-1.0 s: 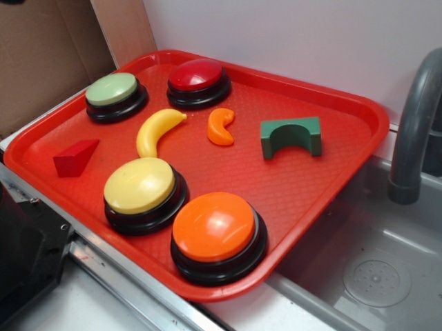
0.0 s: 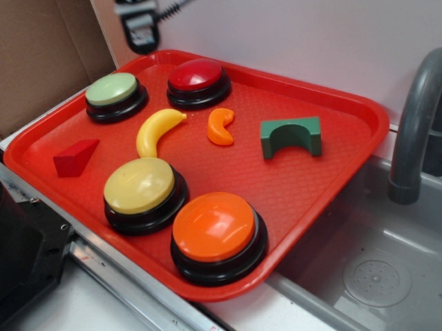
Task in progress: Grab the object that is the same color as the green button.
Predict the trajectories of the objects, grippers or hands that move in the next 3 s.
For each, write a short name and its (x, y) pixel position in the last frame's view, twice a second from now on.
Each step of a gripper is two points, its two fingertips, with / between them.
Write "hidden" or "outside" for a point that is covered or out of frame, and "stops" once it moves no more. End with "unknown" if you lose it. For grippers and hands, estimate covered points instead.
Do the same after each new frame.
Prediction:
green arch block: (291, 137) (291, 137) (294, 136) (299, 134) (296, 134) (225, 60) (100, 15)
robot's right gripper: (151, 23)/(153, 47) (245, 74)/(237, 110) (290, 118)/(288, 154) (303, 127)/(303, 162) (295, 132)/(296, 159) (220, 60)/(224, 85) (75, 13)/(92, 35)

